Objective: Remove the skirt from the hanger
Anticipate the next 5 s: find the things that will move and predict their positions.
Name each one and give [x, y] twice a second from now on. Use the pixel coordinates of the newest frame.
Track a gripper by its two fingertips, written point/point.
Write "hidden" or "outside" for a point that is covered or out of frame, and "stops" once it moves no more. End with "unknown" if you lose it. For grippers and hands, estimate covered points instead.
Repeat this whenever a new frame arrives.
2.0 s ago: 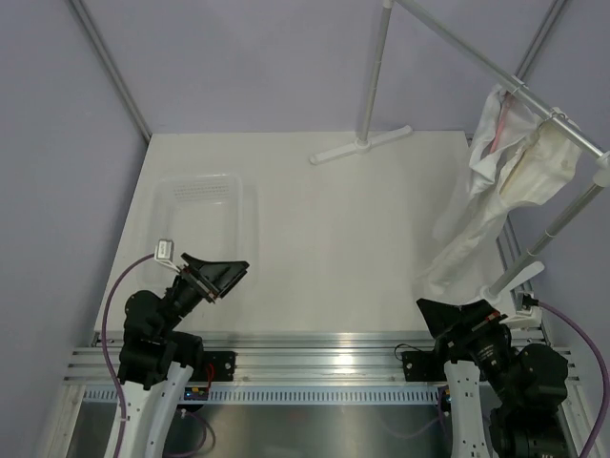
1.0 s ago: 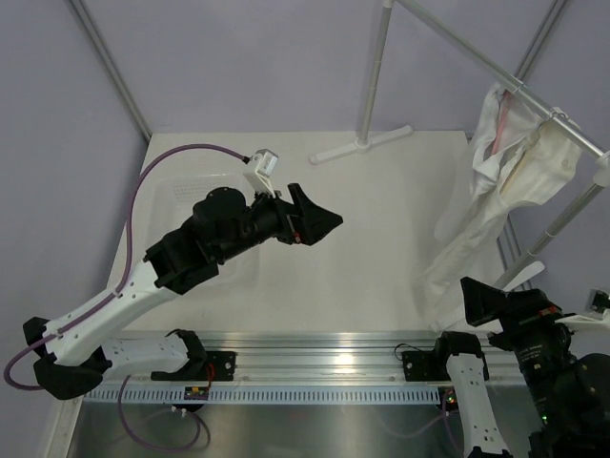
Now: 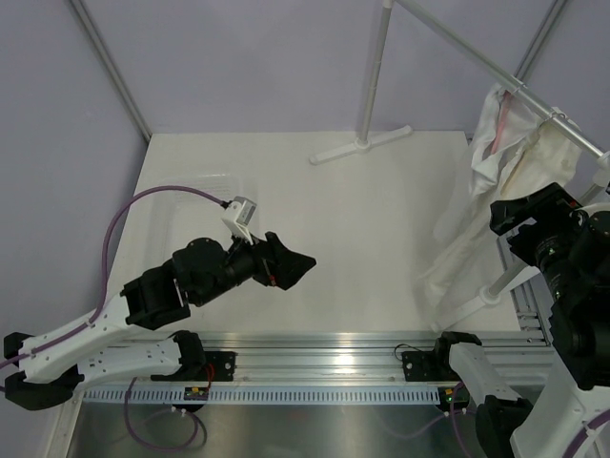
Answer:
cream skirt: [503, 207] [503, 208] [519, 199] [504, 219] [510, 208] [515, 205] [516, 199] [524, 172] [513, 194] [468, 243] [410, 276]
cream hanger: [527, 159] [527, 159] [529, 159] [524, 183] [528, 167] [535, 166] [537, 164] [541, 158] [536, 169] [488, 209] [419, 247]
robot's right gripper: [497, 203]/[524, 225] [490, 205]/[518, 227] [497, 220]/[523, 237] [506, 211]/[534, 226] [513, 203]/[530, 211] [519, 209]/[522, 210] [521, 209]/[524, 210] [527, 196]/[530, 197] [519, 222]/[522, 224] [484, 254]/[487, 255] [426, 282]/[428, 282]

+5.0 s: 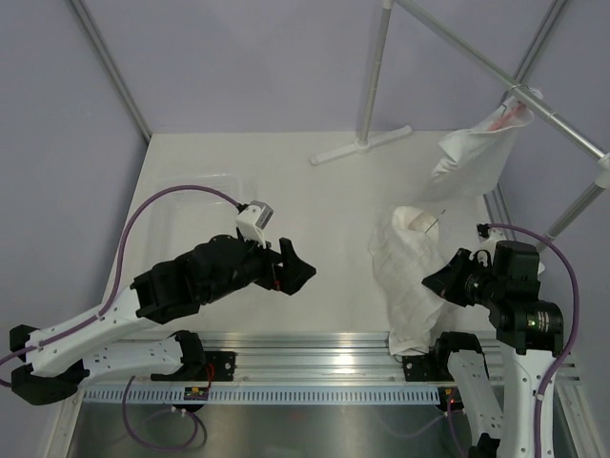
cream skirt: [412, 276] [386, 272] [365, 281] [352, 286] [341, 293] [334, 295] [332, 278] [338, 256] [342, 243] [348, 248] [365, 246]
cream hanger: [421, 247] [380, 248] [352, 256] [343, 254] [337, 257] [331, 259] [329, 249] [323, 228] [318, 213] [322, 208] [318, 220]
robot's left gripper: [284, 257]/[314, 269] [285, 241]/[315, 256] [308, 223]/[340, 236] [327, 225]/[356, 241] [339, 227]/[363, 241] [348, 231]/[354, 235] [340, 215]/[341, 215] [332, 195]/[332, 195] [324, 178]/[325, 178] [319, 174]/[320, 174] [290, 162]/[291, 162]
robot's right gripper: [426, 282]/[428, 282] [403, 284]/[405, 284] [386, 288]/[388, 288] [380, 289]/[381, 288] [376, 294]/[377, 294] [373, 298]/[374, 298] [368, 296]/[383, 281] [378, 285]/[397, 273] [383, 276]/[390, 272] [400, 275]/[400, 275] [415, 286]/[415, 286]

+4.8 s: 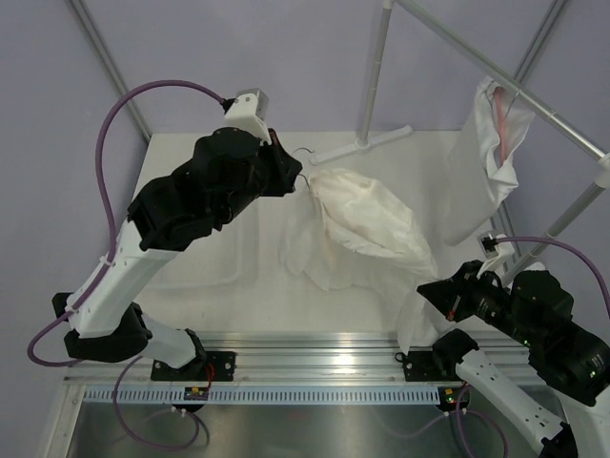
cream skirt: [365, 241] [366, 256] [366, 267] [358, 274] [351, 281] stops
cream hanger: [324, 212] [306, 236] [284, 253] [275, 260] [276, 269] [294, 266] [305, 260] [311, 260] [327, 255] [334, 247] [333, 234]
robot's left gripper: [297, 163]/[298, 163] [313, 185]/[313, 185] [280, 186]/[281, 186] [270, 190]/[271, 191] [271, 207]/[271, 207] [297, 208]/[298, 208] [307, 203]/[307, 203] [310, 209]/[310, 210] [273, 202]/[293, 229] [266, 240]/[288, 261] [266, 265]/[283, 288]
robot's right gripper: [420, 286]/[420, 286] [386, 265]/[386, 265] [372, 254]/[372, 254] [353, 252]/[360, 252] [359, 243]/[376, 241] [356, 211]/[361, 224] [334, 212]/[340, 229] [315, 219]/[316, 222] [329, 221]/[329, 221] [344, 212]/[344, 212] [343, 199]/[343, 199]

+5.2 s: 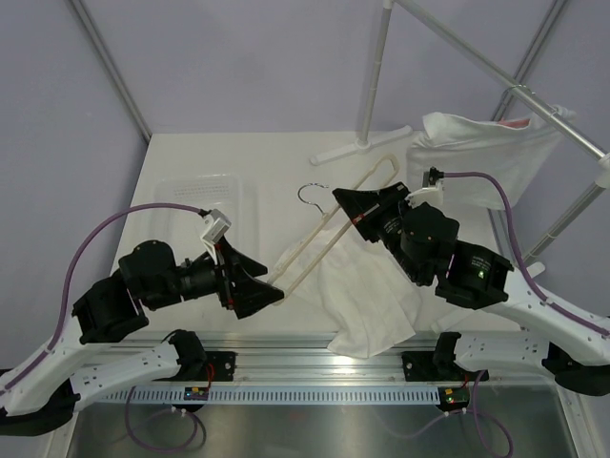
cream hanger: [333, 229] [312, 212] [324, 174] [361, 102] [404, 100] [437, 92] [464, 97] [473, 94] [472, 96] [463, 98] [457, 110]
robot's left gripper: [269, 270]/[285, 293] [274, 265]/[274, 266] [276, 225]/[277, 226] [321, 148]/[322, 148] [360, 140]/[361, 140] [400, 135]/[401, 136] [417, 143]/[418, 143] [426, 137]/[427, 137] [432, 146]/[434, 147] [389, 140]/[421, 148] [280, 180]/[315, 183]
robot's right gripper: [340, 193]/[340, 193] [330, 182]/[346, 202] [391, 226]/[399, 232] [366, 289]/[366, 289] [386, 289]/[386, 289] [386, 289]/[386, 289] [391, 290]/[391, 290] [389, 289]/[389, 289] [388, 288]/[388, 288] [388, 287]/[389, 288] [393, 277]/[407, 285]

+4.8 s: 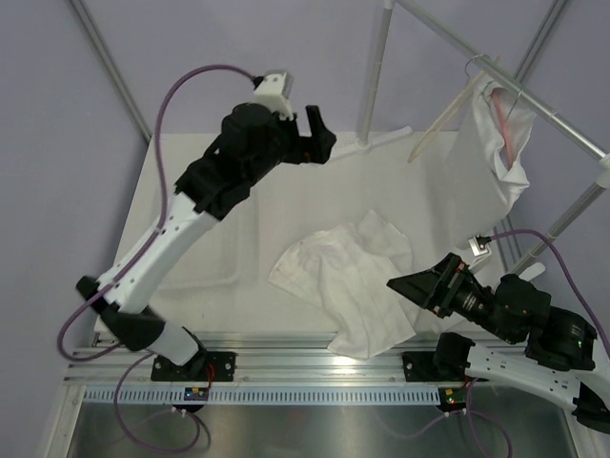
cream skirt: [351, 281] [351, 281] [353, 281] [329, 247] [240, 165] [210, 203] [211, 238] [212, 238] [207, 234] stops
cream hanger: [454, 109] [465, 113] [466, 113] [461, 114] [458, 115] [457, 113] stops
robot's left gripper: [298, 135]/[336, 138] [302, 254]/[336, 263] [319, 276]/[350, 284] [333, 276]/[334, 276] [237, 153]/[239, 153] [171, 174]/[173, 174] [196, 233]/[197, 232] [197, 228]/[198, 228] [178, 227]/[179, 226] [168, 232]/[195, 213] [192, 145]/[224, 131]
robot's right gripper: [389, 280]/[401, 287] [395, 276]/[408, 284] [408, 280]/[417, 288] [408, 282]/[417, 290] [410, 280]/[419, 288] [394, 277]/[406, 285] [400, 278]/[410, 286] [400, 278]/[409, 286] [390, 277]/[402, 286] [387, 278]/[399, 287] [382, 279]/[396, 290]

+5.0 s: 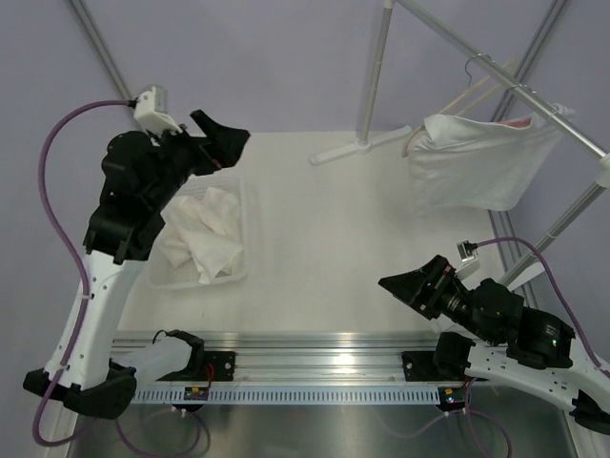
white skirt: [481, 160] [481, 160] [481, 160] [481, 160] [481, 160] [480, 159] [480, 158] [481, 154] [485, 147] stops
pink hanger: [498, 131] [498, 132] [498, 131] [498, 131] [498, 130] [498, 130] [498, 129] [498, 128] [499, 124] [493, 120] [499, 115]
robot's left gripper: [218, 140]/[249, 132] [348, 164]/[371, 184] [399, 173]/[408, 204] [420, 165]/[424, 200] [415, 162]/[419, 196] [420, 137]/[426, 172] [428, 134]/[437, 168] [451, 141]/[463, 170] [448, 146]/[457, 166] [447, 148]/[449, 151] [455, 144]/[457, 147]
robot's right gripper: [380, 280]/[394, 291] [393, 267]/[407, 280] [405, 272]/[416, 286] [403, 274]/[415, 288] [401, 276]/[414, 289] [400, 276]/[414, 289] [404, 277]/[417, 290] [408, 278]/[419, 292] stops

